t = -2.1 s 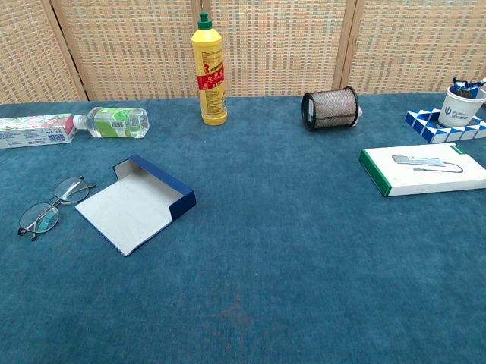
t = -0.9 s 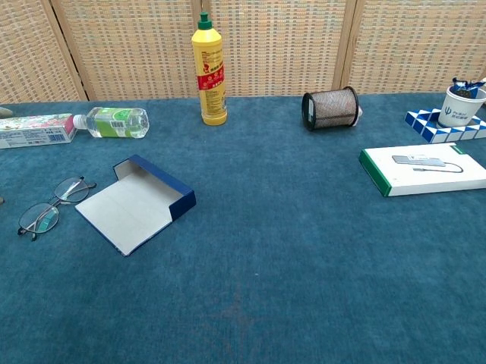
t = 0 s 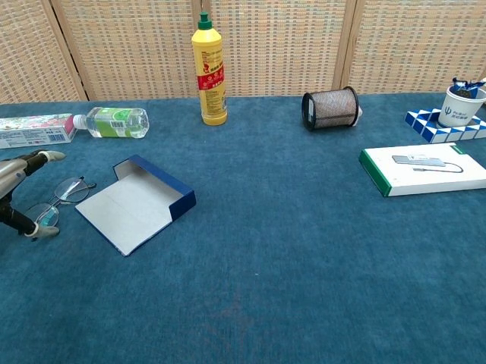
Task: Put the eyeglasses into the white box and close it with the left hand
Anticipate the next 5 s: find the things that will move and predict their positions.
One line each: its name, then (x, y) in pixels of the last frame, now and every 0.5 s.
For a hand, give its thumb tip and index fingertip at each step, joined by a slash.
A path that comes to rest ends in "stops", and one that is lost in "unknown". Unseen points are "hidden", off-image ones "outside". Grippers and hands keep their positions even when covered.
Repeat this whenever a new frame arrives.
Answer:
wire-rimmed eyeglasses: (56, 206) (51, 199) (46, 198) (46, 198) (46, 198) (46, 198) (46, 198) (46, 197) (45, 191) (69, 180) (109, 181)
left robot hand: (58, 231)/(65, 156) (36, 224)/(39, 152) (8, 207)/(10, 138) (3, 197)/(13, 151) (21, 189)/(28, 167) (36, 194)/(41, 177) (48, 196)/(51, 184) (48, 193)/(48, 188) (44, 188)/(44, 182) (65, 177)/(66, 172) (105, 177)/(108, 172)

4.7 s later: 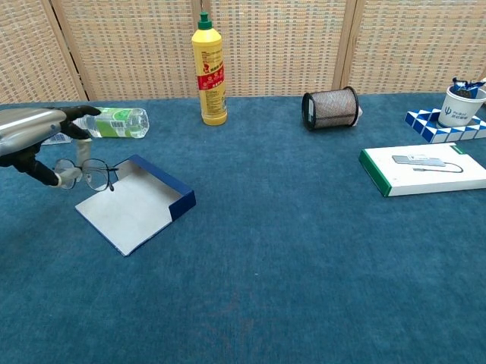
wire-rimmed eyeglasses: (84, 174) (126, 186) (127, 190) (135, 191) (141, 192) stops
left robot hand: (80, 172)/(82, 166) (121, 180)/(125, 175) (125, 184)/(129, 179) (133, 184)/(137, 179) (137, 181)/(144, 175) (119, 193)/(160, 142) (107, 213)/(160, 141) (89, 226)/(139, 152) (82, 229)/(129, 160) (85, 230)/(131, 167) (87, 227)/(131, 169)

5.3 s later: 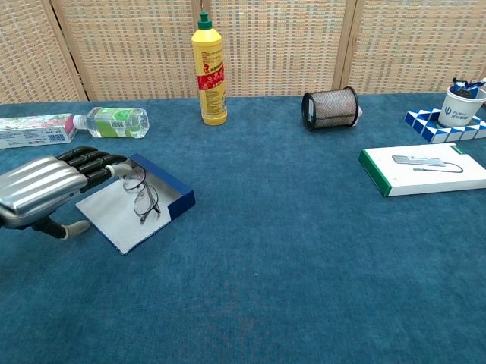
wire-rimmed eyeglasses: (141, 192) (141, 192) (142, 192) (143, 192) (139, 193) (116, 203) (96, 212) (93, 218) (97, 219) hidden hidden
blue box with white lining: (135, 202) (135, 202) (136, 201) (137, 200) (136, 198) (117, 204) (93, 212) (92, 215) (98, 216) stops
left robot hand: (89, 224)/(131, 171) (90, 224)/(134, 173) (93, 225)/(134, 176) (93, 220)/(124, 196) (94, 211)/(116, 203) (80, 201)/(94, 199) (60, 197)/(77, 194) (65, 198)/(82, 195) (77, 194)/(100, 184) (73, 195)/(118, 145) (58, 222)/(115, 149)

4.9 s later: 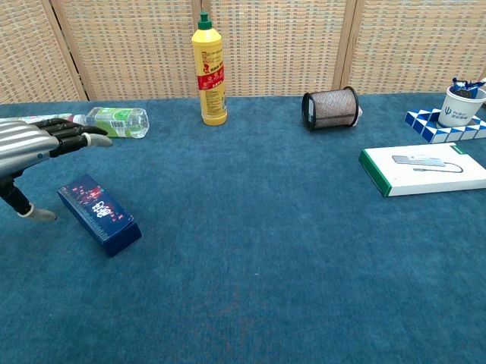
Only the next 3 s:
blue box with white lining: (99, 215) (99, 215) (96, 218) (94, 215) (99, 211) (112, 203) (115, 201)
left robot hand: (55, 218)/(111, 143) (71, 237)/(132, 171) (84, 238)/(139, 183) (86, 235)/(125, 192) (90, 226)/(131, 179) (116, 219)/(154, 169) (58, 190)/(100, 112)

